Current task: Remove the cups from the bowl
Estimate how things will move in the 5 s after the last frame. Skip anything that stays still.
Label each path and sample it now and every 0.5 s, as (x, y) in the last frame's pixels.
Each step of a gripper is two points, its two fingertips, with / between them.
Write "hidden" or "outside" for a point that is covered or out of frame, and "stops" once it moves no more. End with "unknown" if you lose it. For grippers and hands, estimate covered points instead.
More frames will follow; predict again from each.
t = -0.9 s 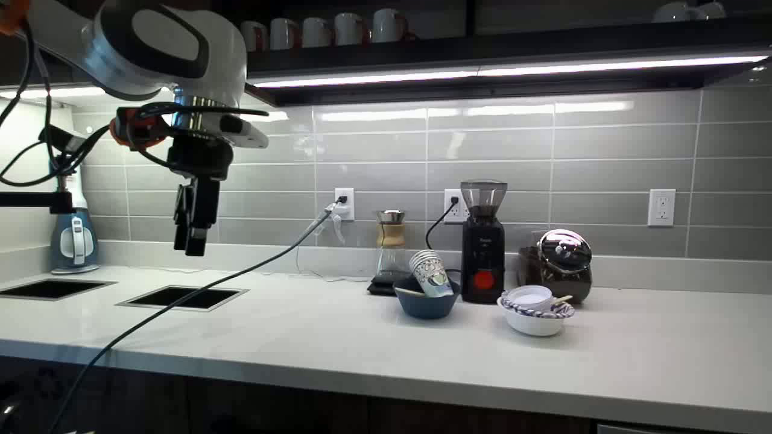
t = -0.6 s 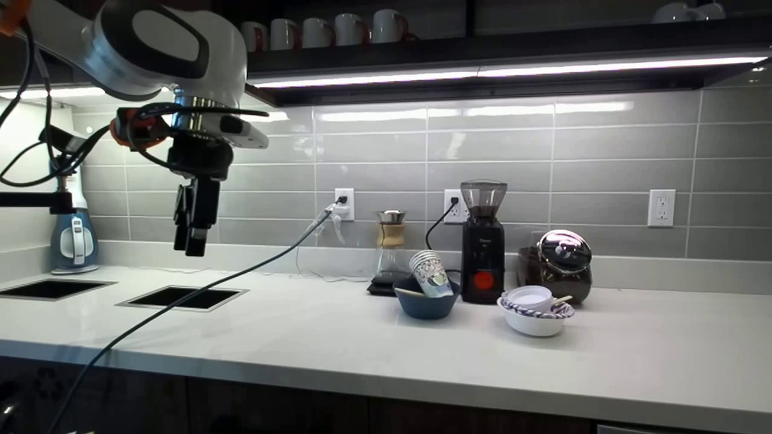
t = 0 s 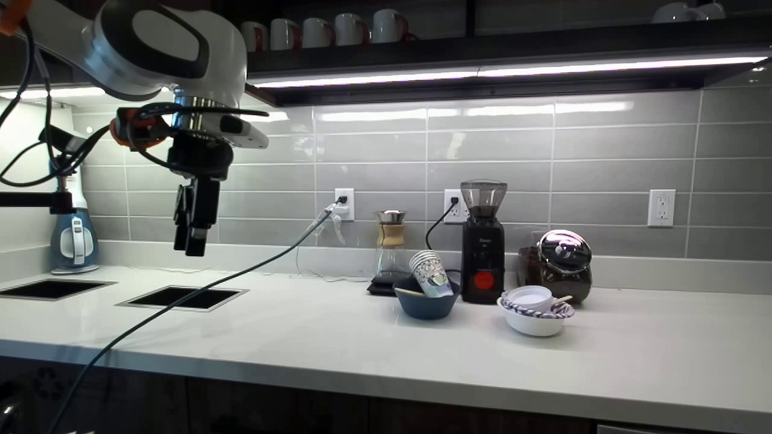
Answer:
gripper: (196, 254)/(185, 249) (201, 253)/(190, 248) (293, 206)/(275, 205) (376, 191)/(354, 189) (415, 220)/(397, 211) (417, 222)/(400, 212) (417, 222)/(400, 212) (427, 234)/(414, 224) (435, 254)/(424, 244) (435, 259)/(424, 250) (437, 265)/(427, 258)

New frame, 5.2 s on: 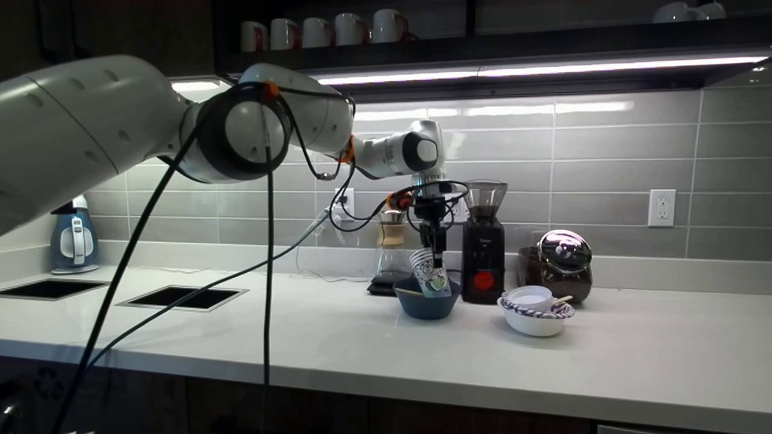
stack of patterned paper cups: (432, 276) (431, 273) (426, 256) (413, 240) (390, 245) (383, 260) (377, 268) (372, 276) (379, 278) stops
gripper: (438, 267)/(431, 262) (435, 263)/(433, 262) (429, 243)/(429, 243) (418, 226)/(417, 226) (397, 236)/(396, 236) (397, 245)/(395, 245) (380, 260)/(378, 260) (387, 264)/(385, 264) (394, 265)/(388, 265) (397, 257)/(375, 256) (388, 221)/(362, 219)

